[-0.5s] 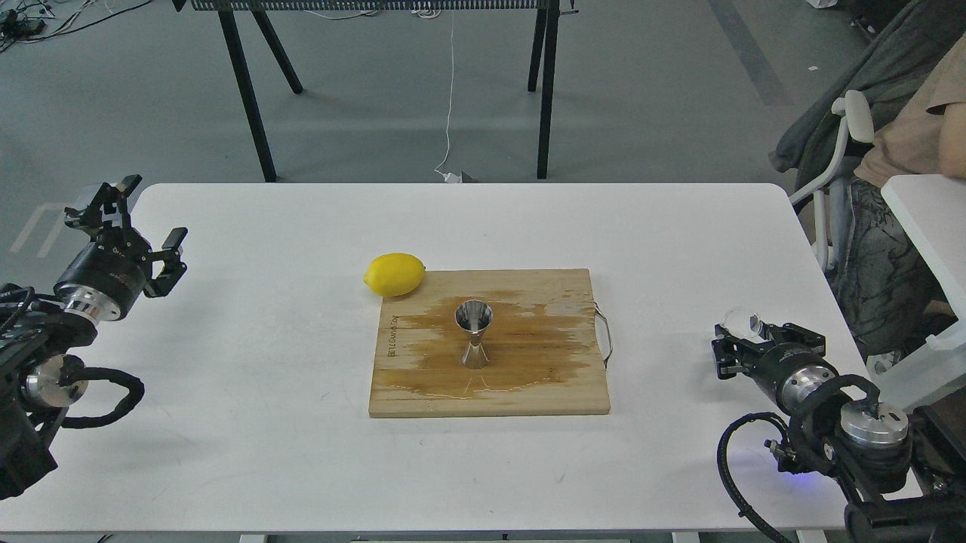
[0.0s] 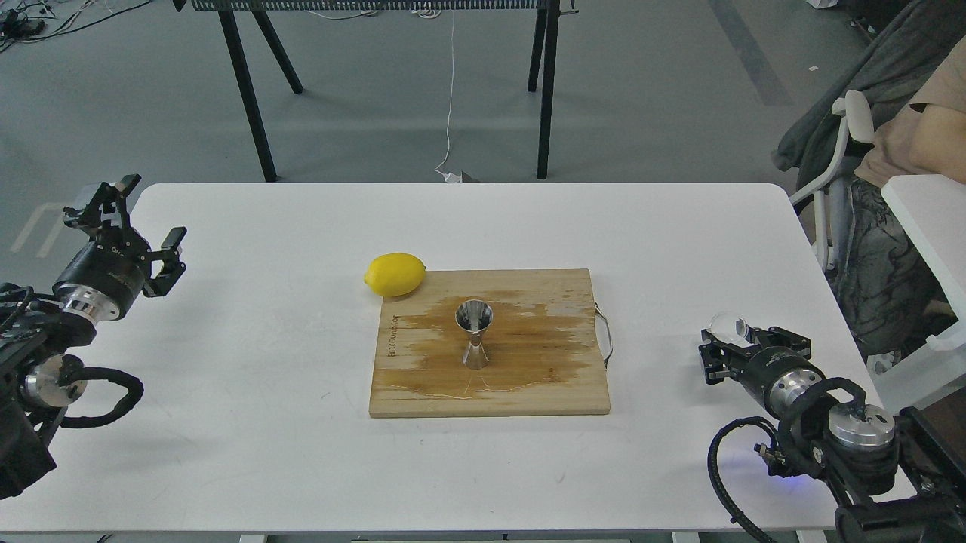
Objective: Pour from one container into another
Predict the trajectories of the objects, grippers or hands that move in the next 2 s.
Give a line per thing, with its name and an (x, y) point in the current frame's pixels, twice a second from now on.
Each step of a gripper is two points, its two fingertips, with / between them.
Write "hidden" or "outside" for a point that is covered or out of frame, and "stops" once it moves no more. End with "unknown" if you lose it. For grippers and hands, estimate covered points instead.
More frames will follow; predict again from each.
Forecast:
robot's right gripper: (740, 322)/(709, 330) (742, 322)/(707, 330) (753, 320)/(697, 333) (752, 311)/(695, 325) (770, 226)/(706, 250)

